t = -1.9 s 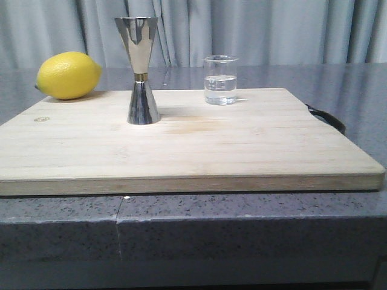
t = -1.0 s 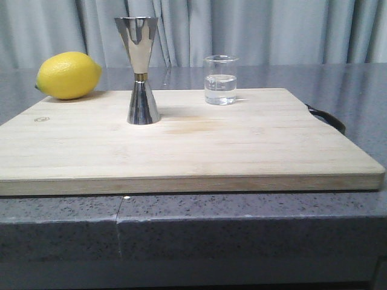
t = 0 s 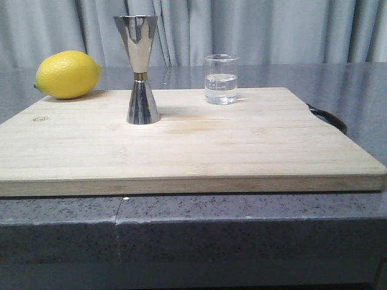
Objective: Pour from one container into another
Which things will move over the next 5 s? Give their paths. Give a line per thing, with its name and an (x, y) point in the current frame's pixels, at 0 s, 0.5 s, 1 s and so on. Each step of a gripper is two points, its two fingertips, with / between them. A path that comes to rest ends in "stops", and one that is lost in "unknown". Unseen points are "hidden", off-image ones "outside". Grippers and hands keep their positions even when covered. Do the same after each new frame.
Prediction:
steel double-cone jigger: (140, 70) (140, 70) (140, 70) (140, 70) (140, 70) (140, 70) (140, 70) (144, 67) (144, 48) (144, 29) (144, 15)
robot's left gripper: outside outside outside (69, 72)/(107, 69) (108, 81)/(146, 82) (132, 76)/(169, 77) (144, 78)/(179, 80) (152, 77)/(168, 78) (156, 76)/(166, 77) (152, 14)/(162, 12) (149, 11)/(160, 9)
robot's right gripper: outside outside (344, 39)/(373, 39) (328, 46)/(357, 46) (327, 45)/(357, 45) (326, 43)/(356, 43) (326, 42)/(356, 42) (326, 42)/(356, 42) (315, 36)/(344, 36) (266, 56)/(296, 55) (227, 74)/(261, 70)

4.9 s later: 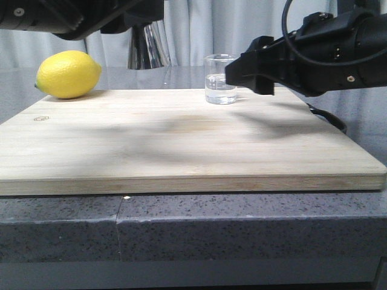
steel double-cone jigger: (145, 14) (144, 17) (143, 19) (144, 20) (144, 22) (144, 24) (145, 25) (145, 25) (145, 30) (146, 40) (150, 41)
small clear glass beaker: (221, 80) (221, 80) (221, 80) (221, 80) (221, 80) (221, 80) (221, 80) (221, 78) (223, 48) hidden hidden
robot's left gripper: (149, 8)/(159, 6) (150, 14)/(161, 12) (150, 14)/(161, 12) (150, 14)/(161, 12) (151, 17)/(162, 15) (151, 17)/(162, 15) (152, 20)/(162, 18) (152, 21)/(163, 19) (153, 28)/(164, 26) (156, 47)/(167, 46) (159, 48)/(170, 48)
robot's right gripper: (232, 73)/(263, 69) (217, 70)/(250, 66) (207, 73)/(239, 70) (206, 80)/(237, 76) (203, 72)/(235, 69) (201, 77)/(232, 74) (198, 82)/(229, 79) (203, 79)/(223, 77) (199, 75)/(219, 71) outside outside

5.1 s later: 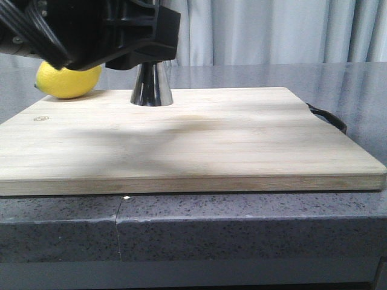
steel double-cone jigger: (151, 40) (166, 41) (166, 41) (166, 42) (166, 43) (167, 43) stops
robot's left gripper: (161, 46)/(172, 46) (177, 45)/(189, 44) (178, 44)/(189, 44) (178, 44)/(189, 44) (178, 44)/(190, 44) (178, 46)/(190, 46) (179, 48)/(190, 48) stops

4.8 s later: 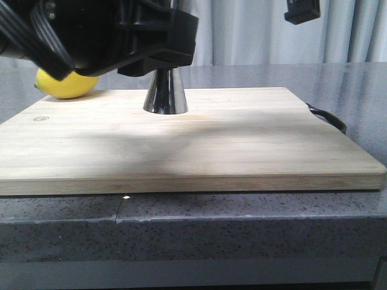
steel double-cone jigger: (167, 46) (167, 46) (168, 45) (168, 45) (168, 45) (168, 45) (168, 46) (168, 46) (133, 30) (98, 31) (96, 64)
small clear glass beaker: hidden hidden hidden (262, 25) (250, 70) (246, 78) stops
robot's left gripper: (179, 49)/(190, 49) (179, 49)/(190, 49) (180, 48)/(191, 48) (180, 48)/(191, 48) (180, 48)/(191, 48) (180, 48)/(191, 48) (180, 49)/(192, 49) (180, 49)/(192, 49) (155, 17)/(166, 17) (105, 26)/(114, 26) (107, 77)/(116, 78)
robot's right gripper: outside outside outside (247, 29)/(264, 23) (233, 80)/(248, 75) (230, 82)/(245, 77) (229, 90)/(247, 83) (228, 40)/(255, 34) outside outside outside

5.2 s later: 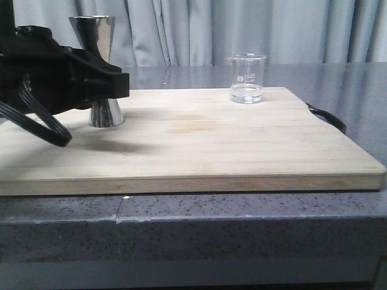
robot's left gripper: (108, 79)/(118, 80) (110, 79)/(119, 79) (110, 79)/(119, 79) (108, 82)/(121, 82) (100, 85)/(132, 86) (106, 78)/(143, 78) (74, 67)/(112, 67) outside outside stops

